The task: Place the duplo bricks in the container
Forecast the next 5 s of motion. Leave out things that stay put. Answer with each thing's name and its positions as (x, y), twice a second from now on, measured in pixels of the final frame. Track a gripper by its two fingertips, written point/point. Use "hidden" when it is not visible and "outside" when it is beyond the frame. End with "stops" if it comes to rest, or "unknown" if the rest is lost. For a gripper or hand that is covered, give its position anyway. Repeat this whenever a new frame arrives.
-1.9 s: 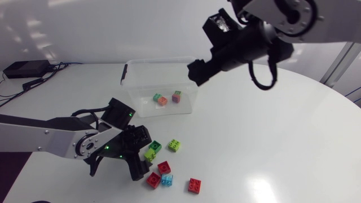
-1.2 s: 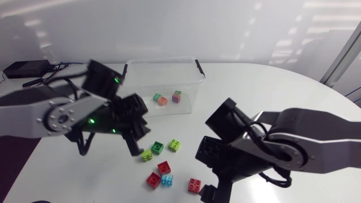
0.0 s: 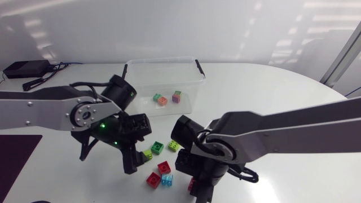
red duplo brick: (194, 185) (194, 127) (186, 118) (177, 110) (170, 103) hidden hidden hidden (172, 103) stops
lime green duplo brick: (147, 155) (147, 155) (141, 114) (135, 74) (132, 46) (143, 70) (155, 95) (157, 99) stops
lime green duplo brick: (174, 145) (174, 145) (174, 145) (174, 145) (174, 145) (174, 145) (174, 145) hidden (182, 85) hidden (186, 99)
teal green duplo brick: (157, 98) (157, 98) (157, 98) (157, 98) (157, 98) hidden hidden hidden (165, 95) stops
robot's left gripper: (142, 145)/(146, 167) (147, 156)/(150, 175) (143, 157)/(144, 164) (132, 111)/(134, 118) (139, 46)/(144, 51) (136, 52)/(151, 64) (129, 102)/(140, 126) (143, 132)/(150, 156) (154, 141)/(162, 163) (156, 148)/(160, 157) (142, 105)/(146, 112)
robot's right gripper: (199, 193)/(202, 183) (197, 137)/(202, 129) (184, 77)/(191, 71) (173, 63)/(182, 58) (180, 83)/(201, 68) (179, 160)/(193, 138) (170, 159)/(182, 140) (176, 148)/(181, 142) (183, 90)/(190, 84) (176, 47)/(183, 44) (172, 60)/(192, 51)

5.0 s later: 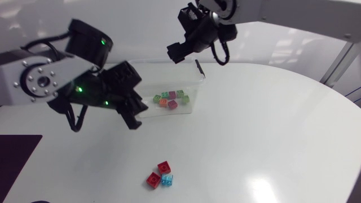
lime green duplo brick: (157, 99) (154, 101) (151, 103) hidden hidden (150, 104) stops
translucent blue duplo brick: (167, 180) (167, 180) (167, 180) hidden hidden (168, 182) (176, 124) (176, 69) (176, 87) (177, 98) hidden
red duplo brick: (153, 180) (153, 180) (153, 180) (153, 180) (153, 180) (153, 180) (153, 180) (153, 180) (153, 180) (136, 183) hidden
robot's left gripper: (142, 105)/(146, 112) (149, 39)/(160, 48) (120, 53)/(140, 73) (103, 132)/(115, 160) (96, 134)/(108, 162) (98, 138)/(109, 167) (138, 162)/(146, 190) (142, 170)/(150, 198) (145, 173)/(153, 201) (151, 175)/(156, 190) (122, 123)/(126, 129)
robot's right gripper: (172, 60)/(192, 51) (186, 115)/(206, 98) (176, 163)/(191, 139) (167, 186)/(180, 159) (166, 192)/(177, 167) (167, 188)/(172, 179) (181, 133)/(185, 129) (173, 71)/(179, 69) (169, 72)/(186, 66) (174, 113)/(194, 99) (171, 154)/(188, 137)

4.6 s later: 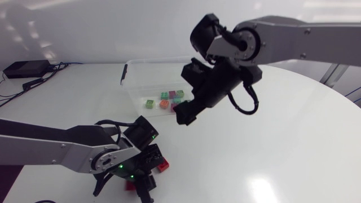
red duplo brick: (131, 184) hidden hidden hidden hidden hidden hidden hidden (81, 83) (110, 70) hidden
robot's left gripper: (148, 177)/(151, 188) (120, 121)/(123, 128) (51, 130)/(70, 144) (10, 169)/(40, 166) outside outside outside outside (54, 109)/(62, 110) (112, 63)/(118, 65) (138, 70)/(145, 72)
robot's right gripper: (178, 125)/(197, 111) (168, 160)/(186, 142) (164, 168)/(181, 149) (165, 169)/(181, 149) (171, 173)/(187, 152) (173, 174)/(188, 153) (174, 174)/(188, 153) (174, 173)/(189, 152) (162, 173)/(178, 152) (156, 174)/(173, 157) (155, 174)/(171, 160)

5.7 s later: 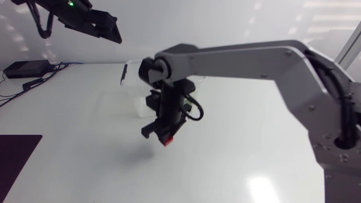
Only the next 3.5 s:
red duplo brick: (167, 139) (166, 87) (162, 92) (157, 100) stops
robot's left gripper: (101, 41)/(123, 48) (91, 85)/(113, 95) (89, 94)/(111, 107) (70, 88)/(96, 100) (49, 94)/(80, 104) (34, 97)/(69, 106) (24, 99)/(62, 106) (38, 117)/(72, 121)
robot's right gripper: (163, 144)/(170, 139) (164, 63)/(172, 61) (170, 68)/(190, 62) (209, 62)/(235, 55) (257, 88)/(286, 83) (287, 104)/(321, 99) (300, 108)/(338, 102) (291, 119)/(327, 117)

